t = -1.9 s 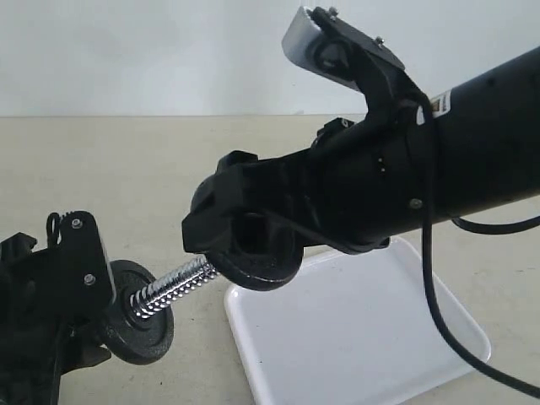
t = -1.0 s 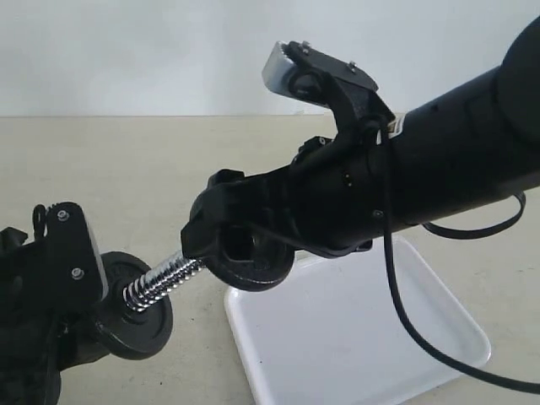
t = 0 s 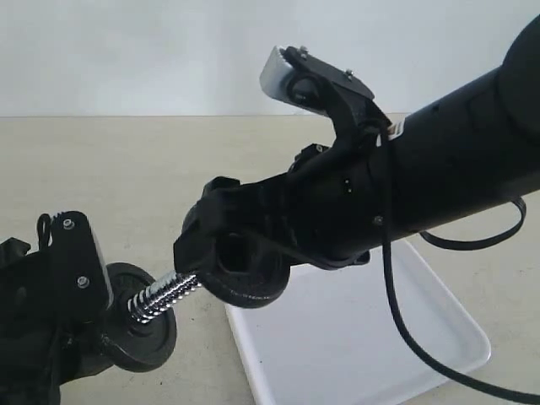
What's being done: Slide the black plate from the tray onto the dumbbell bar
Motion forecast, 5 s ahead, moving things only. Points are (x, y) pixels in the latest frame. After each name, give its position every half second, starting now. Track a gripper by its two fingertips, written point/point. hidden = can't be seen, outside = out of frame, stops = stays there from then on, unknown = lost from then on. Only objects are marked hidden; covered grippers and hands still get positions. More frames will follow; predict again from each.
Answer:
black weight plate: (236, 251) (234, 251) (224, 195) (265, 169) (250, 154) (287, 157) (292, 137) (275, 78) (252, 75) (227, 87) (248, 116)
dumbbell with chrome bar: (90, 346) (78, 327) (89, 316) (105, 295) (142, 304) (184, 316) (179, 275) (178, 272) (177, 272) (177, 273) (137, 294)
robot's left gripper: (99, 335)/(106, 362) (84, 306)/(96, 329) (94, 288)/(107, 310) (128, 256)/(141, 280) (164, 274)/(172, 302) (227, 306)/(232, 343) (193, 260)/(205, 288) (192, 258)/(204, 285) (190, 254)/(203, 282) (190, 254)/(203, 282) (159, 265)/(170, 292)
robot's right gripper: (183, 250)/(270, 247) (182, 252)/(268, 245) (167, 178)/(256, 181) (213, 167)/(291, 179) (206, 147)/(282, 161) (250, 149)/(319, 164) (249, 117)/(317, 130) (229, 54)/(304, 88) (196, 59)/(280, 94) (165, 72)/(260, 106) (201, 107)/(289, 123)

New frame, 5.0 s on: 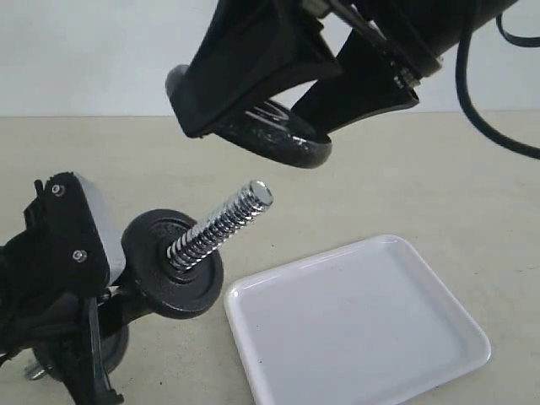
black weight plate: (248, 116) (275, 159) (265, 155) (261, 155) (258, 155) (243, 135) (224, 111) (219, 110) (173, 168) (159, 171) (131, 175)
dumbbell with chrome bar: (137, 294) (145, 287) (143, 289) (143, 288) (142, 287) (143, 268) (145, 246) (149, 234) (144, 239) (126, 240) (99, 249)
robot's left gripper: (159, 265)/(170, 292) (165, 259)/(177, 284) (165, 257)/(177, 283) (165, 258)/(178, 284) (168, 259)/(181, 284) (161, 241)/(176, 264) (161, 201)/(178, 221) (167, 186)/(185, 206) (158, 190)/(177, 209) (140, 193)/(159, 211) (110, 200)/(132, 215)
robot's right gripper: (201, 107)/(289, 123) (229, 155)/(311, 156) (223, 156)/(300, 153) (229, 164)/(305, 159) (219, 162)/(296, 161) (197, 130)/(276, 140) (181, 96)/(262, 119) (177, 98)/(258, 116) (173, 99)/(261, 115) (193, 94)/(251, 101) (233, 139)/(234, 139)

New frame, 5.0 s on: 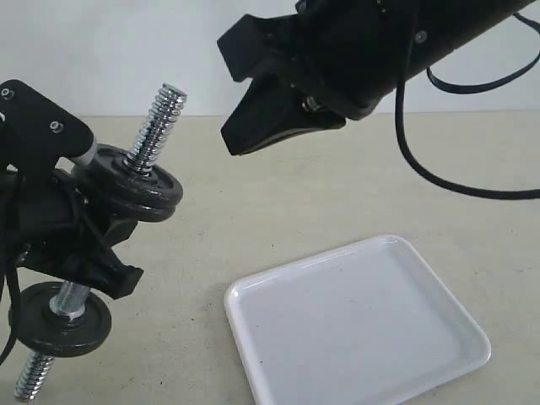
black weight plate: (131, 175) (116, 182) (97, 197) (119, 228) (141, 244) (145, 252) (142, 268) (143, 292) (197, 274) (202, 272) (200, 272)
dumbbell with chrome bar: (99, 249) (83, 262) (67, 278) (77, 300) (92, 311) (107, 319) (121, 332) (140, 348) (208, 337) (214, 332) (211, 333)
robot's left gripper: (110, 200)/(132, 215) (95, 212)/(118, 224) (74, 230)/(99, 240) (92, 259)/(115, 270) (116, 278)/(137, 290) (124, 289)/(147, 295) (125, 308)/(149, 306) (134, 335)/(158, 326) (192, 323)/(213, 310) (204, 317)/(223, 304) (192, 323)/(235, 298)
robot's right gripper: (233, 139)/(234, 139) (254, 214)/(255, 213) (300, 312)/(301, 311) (291, 328)/(292, 327) (291, 327)/(292, 327) (300, 340)/(301, 339) (312, 360)/(313, 360) (312, 365)/(312, 364) (311, 370)/(312, 370) (322, 392)/(323, 391) (335, 398)/(336, 398)

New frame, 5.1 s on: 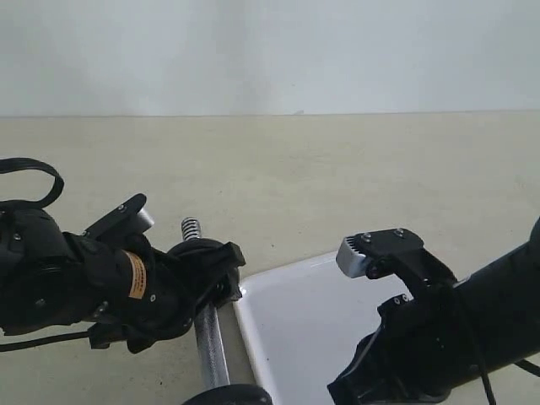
black weight plate: (200, 272) (194, 273) (187, 274) (182, 274) (182, 274) (183, 274) (185, 274) (196, 273) (196, 273) (192, 273) (187, 274)
dumbbell with chrome bar: (210, 333) (202, 335) (196, 336) (192, 337) (192, 337) (192, 337) (195, 336) (207, 334) (206, 334) (201, 335) (196, 335)
robot's left gripper: (187, 326)/(240, 295) (186, 327)/(241, 294) (186, 327)/(241, 294) (186, 327)/(241, 294) (186, 327)/(241, 294) (172, 340)/(220, 316) (183, 303)/(225, 281) (184, 300)/(226, 279) (179, 302)/(231, 277) (171, 308)/(226, 285) (169, 311)/(224, 288)
robot's right gripper: (335, 398)/(336, 398) (335, 396)/(336, 395) (335, 394)/(336, 393) (335, 394)/(336, 393) (335, 391)/(336, 391) (335, 389)/(336, 388) (335, 386)/(336, 385) stops

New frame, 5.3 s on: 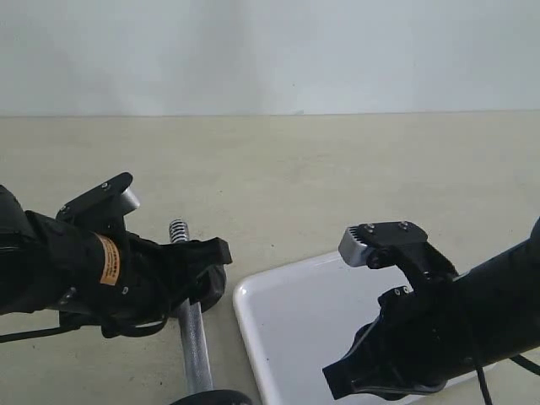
robot's left gripper: (168, 312)/(224, 289) (169, 325)/(224, 303) (169, 326)/(224, 303) (171, 294)/(225, 268) (156, 200)/(213, 184) (85, 164)/(101, 166) (19, 159)/(22, 159) outside outside outside outside
robot's right gripper: (333, 384)/(334, 384) (333, 382)/(334, 382) (334, 381)/(334, 381) (334, 378)/(335, 378) (334, 376)/(335, 375) (336, 373)/(337, 373) (353, 383)/(354, 383) (353, 376)/(354, 376) (353, 379)/(353, 379) (352, 381)/(353, 381) (351, 368)/(352, 367)

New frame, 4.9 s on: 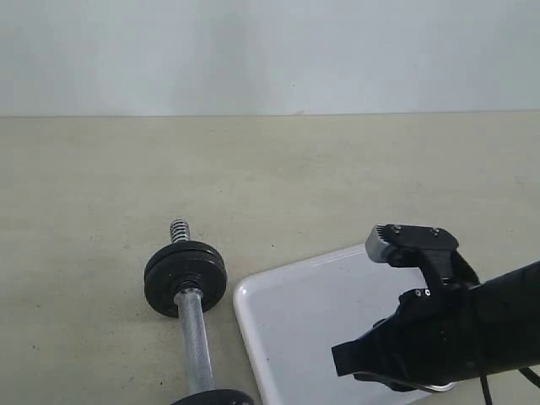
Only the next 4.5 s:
robot's right gripper: (351, 371)/(352, 371) (368, 327)/(369, 327) (374, 317)/(374, 317) (374, 316)/(375, 316) (373, 318)/(374, 317) (385, 327)/(386, 327) (391, 325)/(392, 324) (423, 259)/(424, 259) (423, 259)/(424, 259) (426, 237)/(427, 237)

